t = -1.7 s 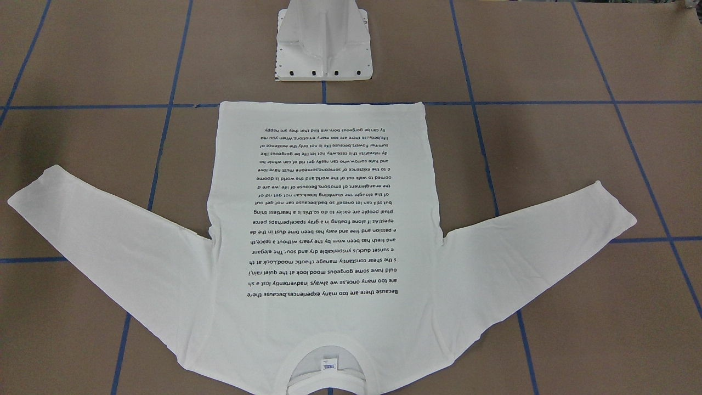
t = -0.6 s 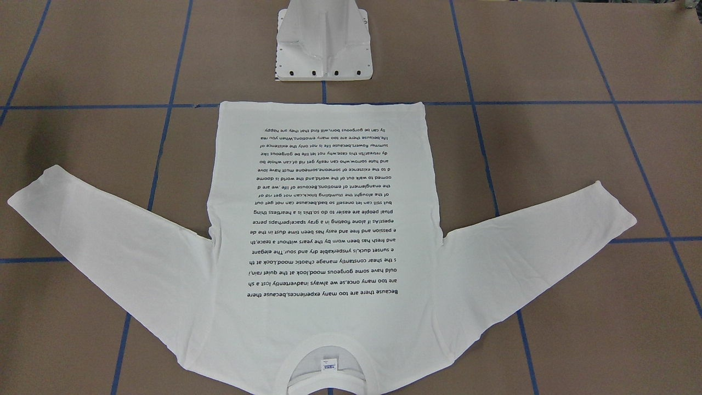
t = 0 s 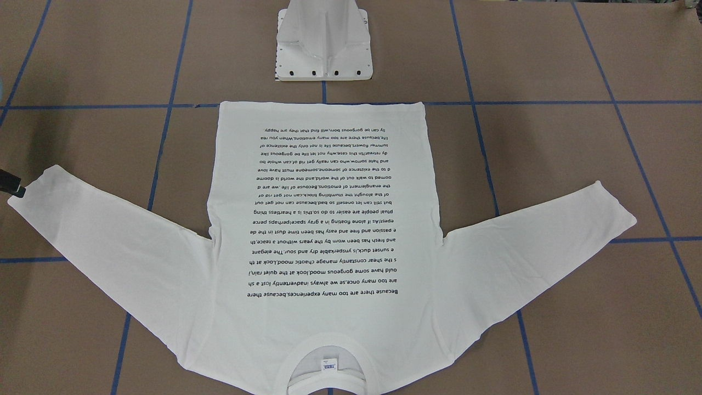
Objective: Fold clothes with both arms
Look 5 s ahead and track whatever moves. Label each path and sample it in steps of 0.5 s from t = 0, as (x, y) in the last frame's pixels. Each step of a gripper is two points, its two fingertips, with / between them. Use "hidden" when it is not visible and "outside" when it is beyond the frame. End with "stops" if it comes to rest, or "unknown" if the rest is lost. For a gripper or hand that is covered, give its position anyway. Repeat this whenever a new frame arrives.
white long-sleeve shirt: (322, 252) (322, 252) (322, 252) (322, 252) (322, 252) (328, 254) (335, 255) (342, 257) (347, 256) (352, 256) (355, 256)
robot's right gripper: (23, 194)/outside (21, 201)/outside (32, 205)/(4, 197) (29, 203)/(12, 198) (23, 200)/(22, 200) (45, 206)/(44, 206) (126, 229)/(125, 229) (266, 251)/(265, 251) (375, 253)/(374, 253) (413, 243)/(412, 243) (426, 239)/(425, 239)

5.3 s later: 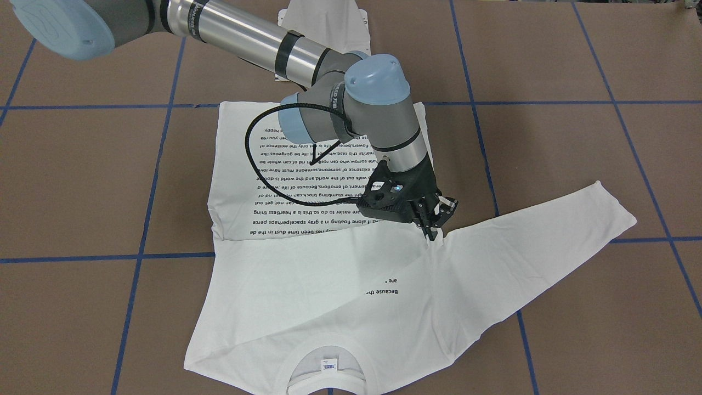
robot's left gripper: outside outside outside/(670, 164) (692, 200)/(654, 192) (665, 213)/(632, 207) (641, 218)/(612, 213) (633, 217)/(610, 213) (640, 218)/(615, 214) (631, 218)/(623, 217) (619, 220)/(618, 220) (575, 215)/(574, 215)
robot's right gripper: (433, 238)/(432, 238) (445, 242)/(433, 240) (474, 238)/(436, 233) (418, 223)/(374, 216) (311, 200)/(275, 193) (236, 200)/(204, 191) (228, 199)/(196, 191) (229, 197)/(196, 190) (228, 196)/(196, 189) (222, 195)/(190, 187) (178, 201)/(148, 193)

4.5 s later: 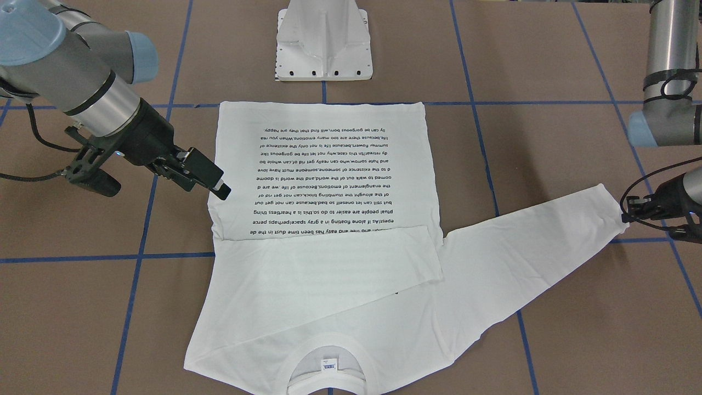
white long-sleeve shirt: (355, 256) (346, 255) (336, 255) (330, 254) (327, 253) (324, 251) stops
robot's left gripper: (619, 220)/(618, 220) (575, 215)/(574, 215) (427, 202)/(427, 202) (274, 215)/(273, 215) (234, 204)/(233, 204) (216, 206)/(215, 206) (210, 211)/(206, 210) (221, 215)/(196, 210) (293, 199)/(267, 194) (382, 177)/(359, 170) (429, 163)/(405, 157)
robot's right gripper: (222, 195)/(190, 187) (178, 201)/(148, 193) (136, 201)/(106, 193) (93, 187)/(66, 182) (83, 182)/(57, 179) (82, 183)/(56, 179) (82, 183)/(56, 179) (85, 183)/(59, 179) (158, 172)/(131, 166) (237, 136)/(208, 127) (248, 108)/(224, 97)

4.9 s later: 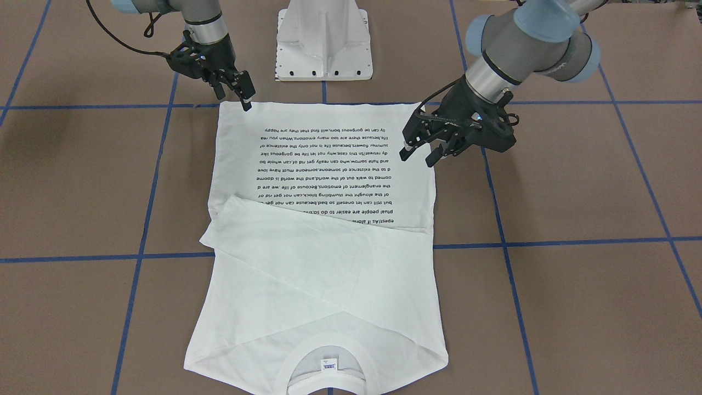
robot's left gripper: (425, 165)/(402, 159) (448, 158)/(414, 150) (448, 158)/(415, 151) (449, 159)/(415, 151) (448, 159)/(415, 152) (449, 160)/(416, 152) (449, 160)/(416, 153) (448, 159)/(416, 153) (447, 158)/(415, 153) stops
robot's right gripper: (247, 111)/(223, 100) (248, 101)/(227, 90) (241, 102)/(221, 91) (236, 105)/(217, 94) (235, 106)/(217, 95) (234, 107)/(217, 97) (233, 108)/(218, 99) (231, 107)/(219, 100) (225, 105)/(225, 105) stops

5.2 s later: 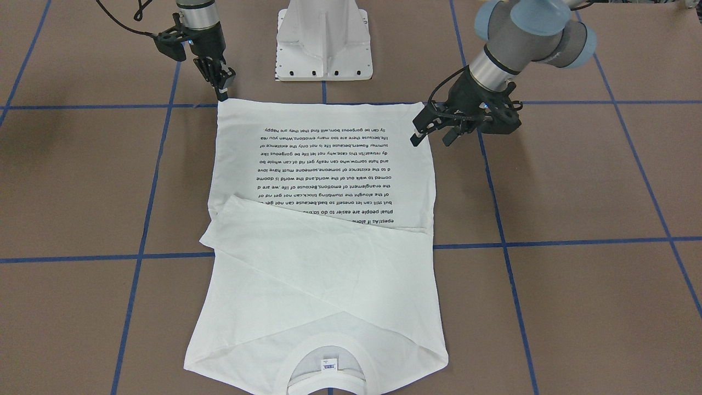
white long-sleeve shirt: (320, 251) (320, 251) (320, 251) (320, 251) (320, 250) (319, 235) (318, 220) (318, 219) (318, 235) (318, 261) (318, 265)
robot's left gripper: (443, 144)/(413, 144) (426, 113)/(399, 118) (427, 102)/(403, 107) (426, 104)/(407, 108) (423, 106)/(422, 107) (414, 94)/(414, 94) (404, 57)/(404, 57) (404, 62)/(404, 62) (422, 160)/(421, 160) (449, 254)/(448, 254) (454, 308)/(454, 308)
robot's right gripper: (223, 101)/(223, 101) (223, 98)/(223, 98) (223, 98)/(223, 98) (223, 98)/(223, 98) (222, 98)/(222, 98) (224, 94)/(224, 94) (223, 62)/(223, 62) (214, 72)/(214, 72) (216, 143)/(216, 143) (187, 231)/(187, 231) (176, 297)/(176, 297)

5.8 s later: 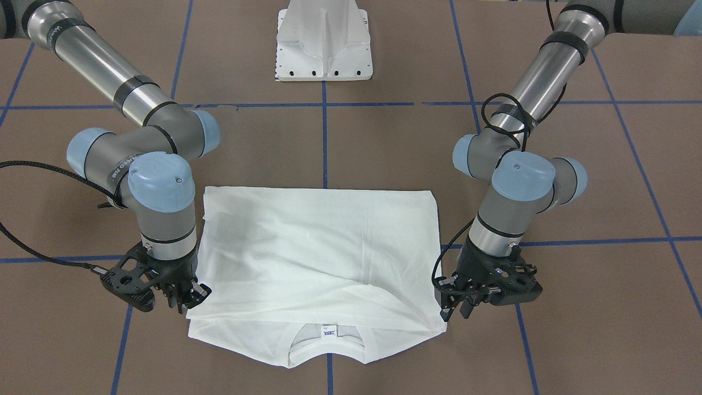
white long-sleeve shirt: (318, 270) (318, 270) (318, 270) (315, 264) (307, 253) (300, 241) (284, 212) (271, 182) (265, 169) stops
robot's left gripper: (460, 317)/(447, 319) (470, 317)/(447, 320) (471, 316)/(449, 318) (469, 315)/(448, 318) (469, 315)/(447, 317) (468, 315)/(446, 317) (437, 290)/(415, 289) (384, 196)/(363, 194) (391, 166)/(366, 168) (393, 163)/(369, 167) (394, 164)/(374, 168)
robot's right gripper: (181, 308)/(178, 307) (206, 300)/(175, 285) (217, 228)/(190, 212) (212, 212)/(191, 198) (218, 205)/(206, 196) (215, 174)/(214, 174) (225, 110)/(224, 110) (234, 54)/(228, 52) (244, 74)/(220, 62) (245, 107)/(221, 94) (245, 111)/(220, 97)

